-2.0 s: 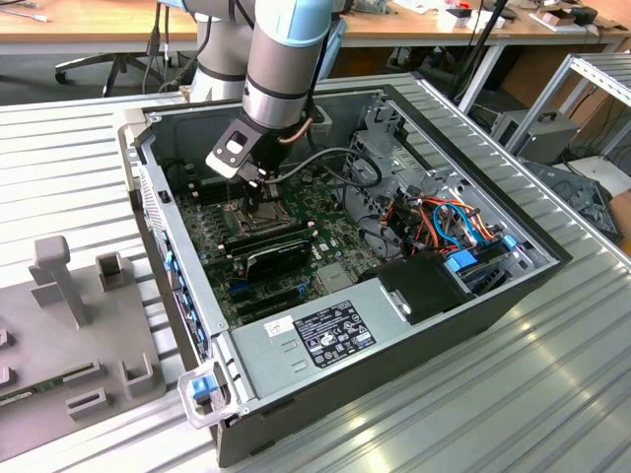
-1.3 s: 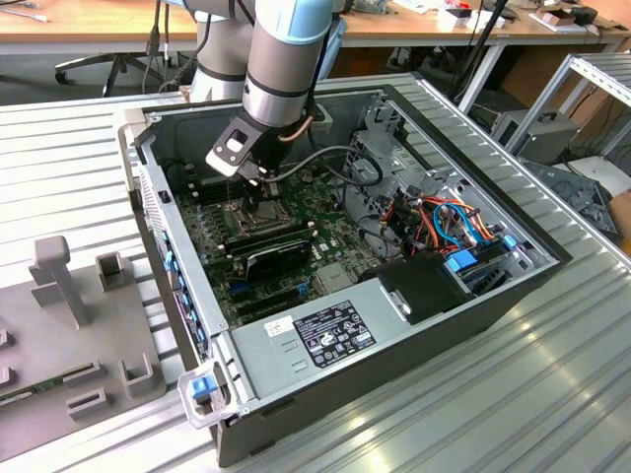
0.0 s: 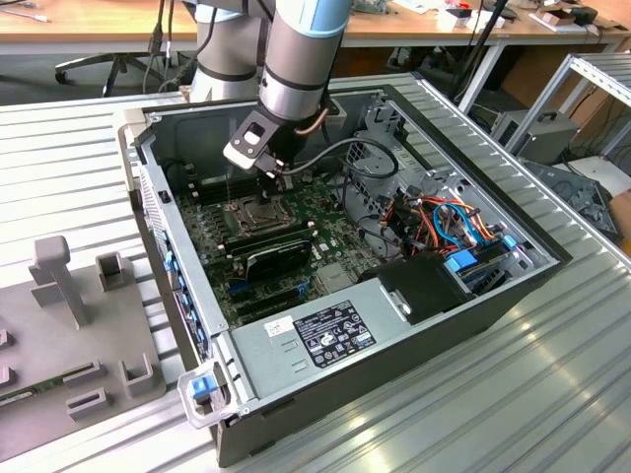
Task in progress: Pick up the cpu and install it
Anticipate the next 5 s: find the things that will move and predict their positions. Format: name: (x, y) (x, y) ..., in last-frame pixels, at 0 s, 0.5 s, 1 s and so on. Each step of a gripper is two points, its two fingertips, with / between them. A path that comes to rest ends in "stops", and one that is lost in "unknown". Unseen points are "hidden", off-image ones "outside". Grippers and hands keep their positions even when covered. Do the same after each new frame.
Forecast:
gripper: (264, 200)/(264, 200) (269, 199)/(268, 198) (270, 199)/(270, 199) (271, 195)/(271, 194) (272, 188)/(272, 188) (273, 183)/(273, 183) (274, 179)/(274, 179) stops

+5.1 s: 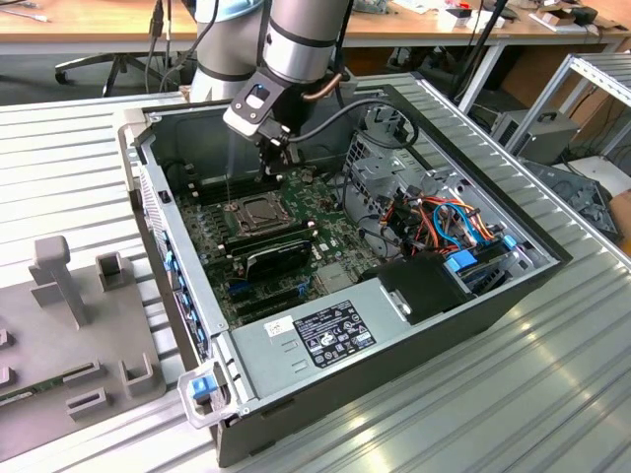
gripper: (268, 179)/(268, 179) (260, 181)/(260, 180) (252, 183)/(252, 182) (250, 183)/(250, 183) (252, 183)/(252, 183) stops

